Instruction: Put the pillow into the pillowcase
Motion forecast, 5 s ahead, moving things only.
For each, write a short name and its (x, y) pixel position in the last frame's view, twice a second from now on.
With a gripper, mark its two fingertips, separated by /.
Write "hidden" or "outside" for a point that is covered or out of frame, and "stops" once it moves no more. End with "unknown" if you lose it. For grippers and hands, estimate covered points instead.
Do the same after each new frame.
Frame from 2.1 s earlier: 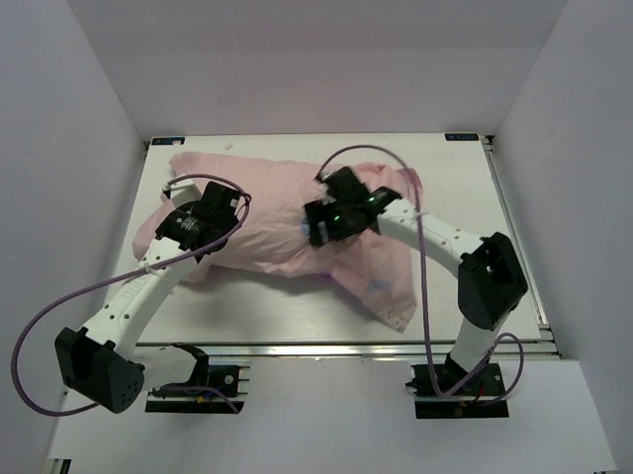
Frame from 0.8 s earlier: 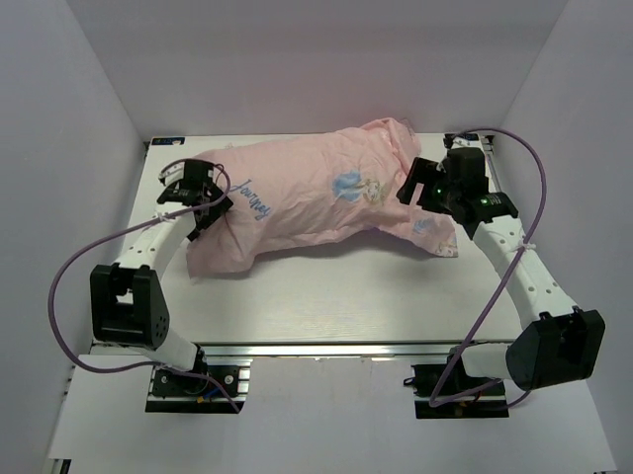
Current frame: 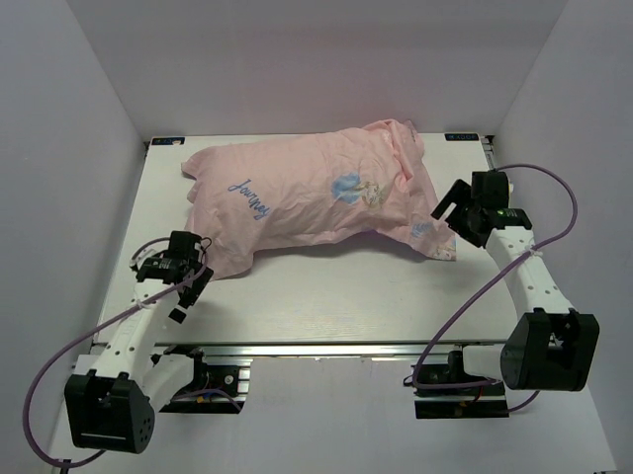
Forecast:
pillow in pink and purple pillowcase: (315, 194) (315, 194) (315, 194) (315, 194) (315, 194) (315, 191) (315, 189) (314, 189) (310, 189) (306, 191) (302, 192)
robot's left gripper: (183, 312)/(202, 284) (193, 290)/(211, 265) (201, 263)/(209, 253) (210, 258)/(210, 258) (194, 283)/(214, 259) (202, 260)/(222, 239) (219, 239)/(223, 235) (216, 232)/(216, 232) (196, 227)/(196, 227) (193, 229)/(193, 229) (190, 230)/(190, 230)
robot's right gripper: (436, 215)/(462, 233) (446, 225)/(470, 246) (446, 229)/(470, 250) (449, 234)/(473, 254) (442, 233)/(467, 251) (438, 230)/(463, 247) (439, 230)/(464, 247) (441, 231)/(466, 248) (446, 243)/(471, 262) (424, 245)/(445, 264) (423, 237)/(429, 243)

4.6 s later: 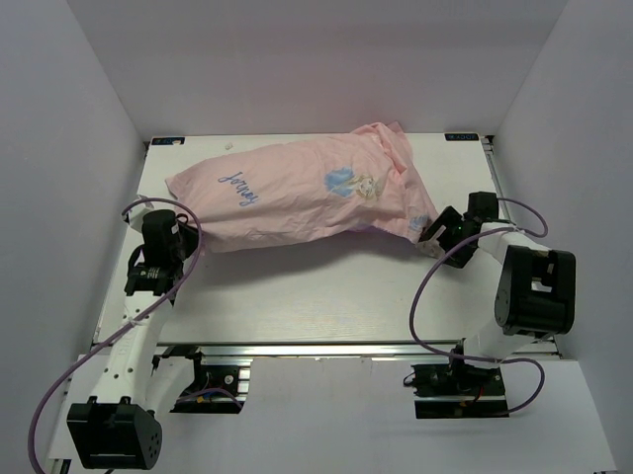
pillow in pink and purple pillowcase: (305, 192) (300, 192) (297, 188) (295, 184) (294, 183) (296, 182) (293, 187) (299, 196) (301, 207) (300, 219) (300, 223)
robot's left gripper: (193, 229)/(193, 229) (189, 230)/(189, 230) (180, 209)/(180, 209) (179, 204)/(179, 204) (176, 204)/(176, 204) (143, 151)/(143, 151) (39, 142)/(39, 142) (159, 172)/(183, 148) (162, 166)/(189, 144) (191, 208)/(216, 189) (194, 214)/(218, 196)
robot's right gripper: (421, 240)/(441, 260) (424, 238)/(425, 239) (422, 229)/(450, 224) (419, 243)/(441, 227) (417, 215)/(417, 215) (468, 157)/(468, 157) (554, 120)/(554, 120) (434, 157)/(462, 154) (444, 152)/(475, 148) (372, 172)/(396, 167) (362, 149)/(386, 154)

